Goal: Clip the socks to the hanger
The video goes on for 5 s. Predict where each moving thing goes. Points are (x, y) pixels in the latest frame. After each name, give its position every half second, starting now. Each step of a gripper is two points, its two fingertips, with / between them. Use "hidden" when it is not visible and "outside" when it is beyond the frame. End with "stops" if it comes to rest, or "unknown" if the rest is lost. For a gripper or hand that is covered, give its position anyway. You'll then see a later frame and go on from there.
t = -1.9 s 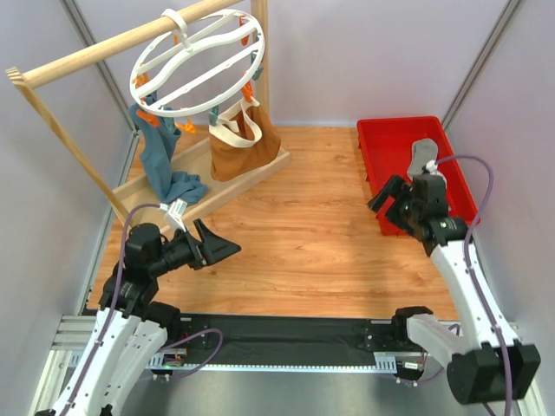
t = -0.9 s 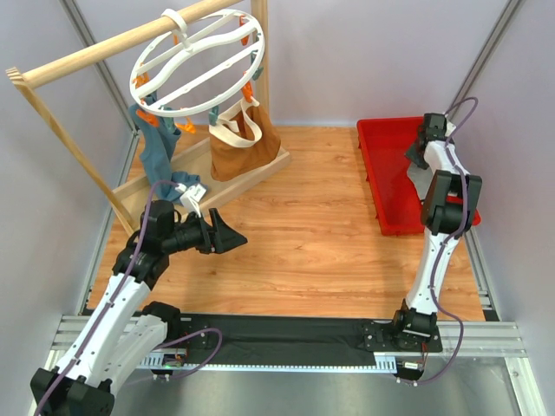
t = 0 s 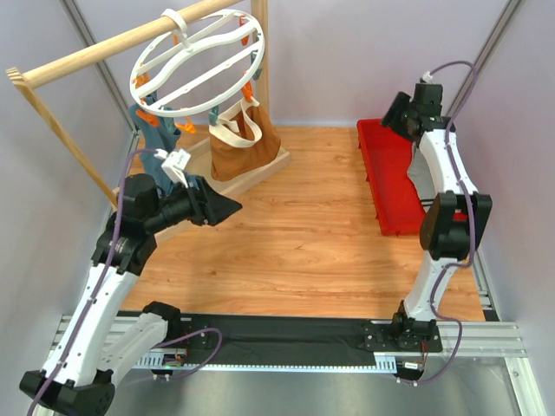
orange clip: (186, 127) (185, 127) (185, 127) (185, 126) (183, 125) (184, 124) (194, 124) (199, 125) (201, 126) hidden hidden
robot's left gripper: (225, 202)/(240, 205) (140, 163)/(171, 155) (134, 162)/(161, 153) (138, 165)/(164, 157) (143, 163)/(167, 156) (156, 152)/(176, 146) (178, 138)/(190, 130) (179, 134)/(192, 124) (187, 129)/(201, 119) (194, 128)/(208, 119) (203, 122)/(203, 122)
robot's right gripper: (381, 123)/(396, 132) (255, 146)/(266, 142) (183, 172)/(199, 156) (180, 135)/(200, 120) (174, 129)/(188, 118) (179, 130)/(183, 125) (187, 133)/(192, 128) (193, 133)/(198, 128) (194, 133)/(199, 127) (198, 134)/(203, 128) (200, 134)/(204, 128)

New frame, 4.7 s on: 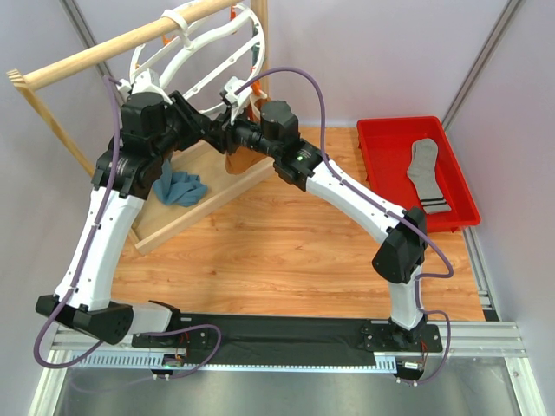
robot's right gripper: (199, 134)/(204, 128) (199, 135)/(205, 128) (262, 160)/(282, 148) (418, 153)/(426, 159) (412, 156)/(418, 160) (420, 183)/(425, 187) (422, 192)/(427, 196) (422, 195)/(423, 196) (417, 187)/(417, 187) (413, 186)/(419, 189) (417, 190)/(422, 192)

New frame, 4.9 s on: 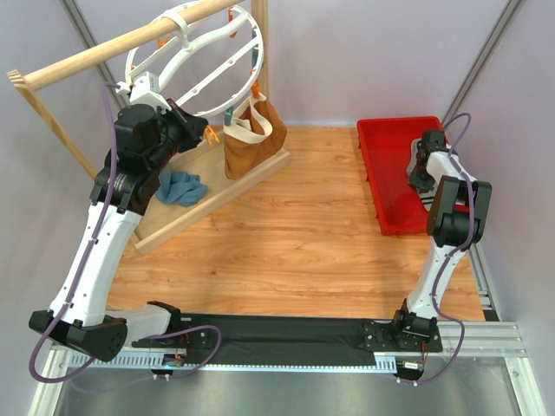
grey striped sock: (427, 173) (427, 171) (427, 167) (417, 166) (412, 162) (409, 163) (406, 165) (404, 171) stops
robot's right gripper: (416, 190)/(421, 192) (419, 187)/(425, 189) (425, 186)/(426, 186) (417, 172)/(417, 172) (415, 153)/(415, 153) (413, 156)/(419, 162) (402, 163)/(409, 165) (400, 180)/(407, 183) (405, 178)/(411, 185) (405, 184)/(410, 190) (407, 184)/(412, 191)

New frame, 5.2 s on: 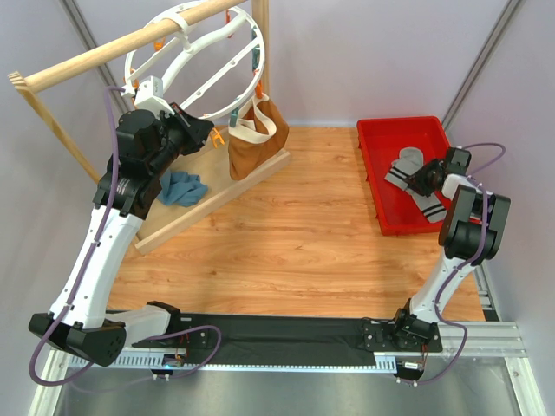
grey striped sock: (405, 174) (404, 171) (381, 180) (310, 211) (274, 189) (259, 180) (258, 182) (262, 186) (258, 185) (256, 187) (251, 185)
white round clip hanger: (194, 62) (194, 62) (195, 64) (197, 71) (205, 74) stops
orange clip: (217, 137) (217, 137) (218, 139) (217, 142) stops
brown socks with cream cuffs: (257, 140) (257, 140) (258, 141) (256, 147) (266, 147) (266, 147) (263, 146) stops
robot's left gripper: (210, 124)/(210, 124) (210, 124)/(210, 124) (213, 124)/(213, 124) (211, 129)/(211, 129) (214, 136)/(214, 136) (214, 133)/(214, 133) stops
robot's right gripper: (405, 180)/(409, 185) (403, 182)/(403, 183) (409, 147)/(409, 148) (309, 188)/(309, 188) (261, 175)/(261, 175) (260, 157)/(260, 158) (263, 165)/(263, 165) (258, 163)/(258, 163) (258, 160)/(258, 160) (259, 158)/(259, 158) (250, 160)/(250, 160)

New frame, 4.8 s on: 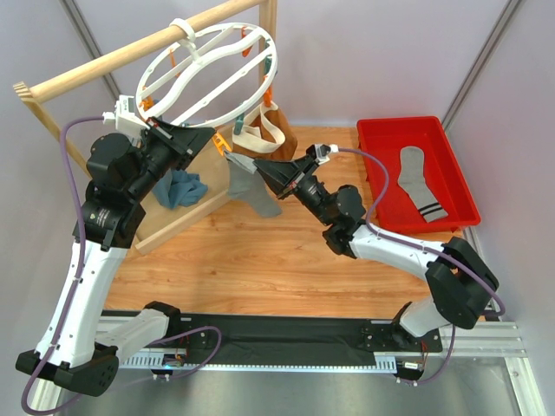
grey striped sock: (251, 185) (251, 183) (239, 184) (229, 176) (224, 172) (209, 161) (210, 171) (186, 165) (159, 146) (164, 153) (181, 161)
white round clip hanger: (206, 76) (206, 76) (198, 69) (195, 64) (193, 63) (193, 63) (191, 65) (190, 70) (193, 73) (196, 71) (198, 66)
orange clip: (221, 144) (221, 144) (213, 131) (209, 128) (209, 130) (207, 129) (202, 131) (170, 127) (141, 117) (147, 122) (168, 129)
brown socks with cream cuffs: (262, 145) (262, 145) (263, 131) (260, 131) (256, 135) (250, 130) (243, 136) (217, 148) (191, 159) (203, 159) (228, 149)
blue socks: (172, 167) (172, 167) (170, 165) (167, 164) (165, 163) (165, 164) (163, 164) (165, 152) (173, 135) (174, 135) (174, 143)
robot's left gripper: (212, 131)/(212, 131) (212, 130)/(212, 130) (209, 145)/(217, 136) (184, 170)/(198, 162) (157, 234)/(175, 229) (168, 258)/(184, 252) (177, 261)/(192, 256) (176, 255)/(191, 250) (168, 254)/(184, 249) (181, 234)/(196, 229) (194, 217)/(206, 212)
robot's right gripper: (254, 161)/(254, 161) (249, 159)/(249, 159) (240, 158)/(239, 159) (235, 168)/(233, 176) (252, 152)/(268, 150) (283, 128)/(304, 120) (252, 117)/(258, 113) (190, 178)/(191, 176) (181, 194)/(190, 185) (214, 187)/(232, 172) (267, 150)/(287, 141)

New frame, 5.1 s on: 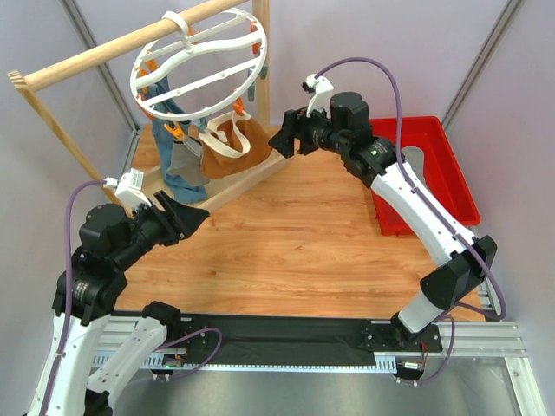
grey striped sock: (186, 163) (186, 164) (185, 166) (184, 167) (183, 169) (180, 171) (178, 176) (184, 186) (183, 187) (183, 186) (181, 181)
white round clip hanger: (199, 65) (198, 65) (198, 65) (198, 65) (198, 65) (198, 68) (203, 79) (208, 85) (213, 88) (213, 86) (200, 71)
orange clip: (174, 131) (173, 131) (171, 131) (170, 131) (170, 131) (166, 133) (159, 134) hidden hidden (156, 140) hidden
brown socks with cream cuffs: (235, 146) (235, 148) (234, 150) (233, 151) (232, 153) (230, 157) (225, 170) (226, 185) (225, 191) (222, 192) (216, 178)
wooden rack: (161, 123) (161, 123) (161, 123) (161, 123) (161, 123) (161, 123) (165, 128) (169, 132) (171, 134) (170, 133) (162, 122)
robot's left gripper: (195, 216)/(207, 211) (193, 205)/(206, 201) (191, 208)/(204, 204) (190, 210)/(203, 206) (193, 212)/(205, 209) (204, 201)/(214, 199) (234, 171)/(243, 169) (228, 161)/(237, 160) (230, 141)/(241, 137) (233, 147)/(244, 143) (210, 149)/(227, 143)
robot's right gripper: (269, 143)/(289, 135) (263, 109)/(275, 101) (251, 102)/(260, 93) (244, 100)/(253, 92) (239, 90)/(241, 88) (240, 97)/(242, 95) (241, 118)/(245, 117) (245, 135)/(248, 133) (245, 142)/(248, 140) (247, 145)/(249, 143) (245, 153)/(250, 148)

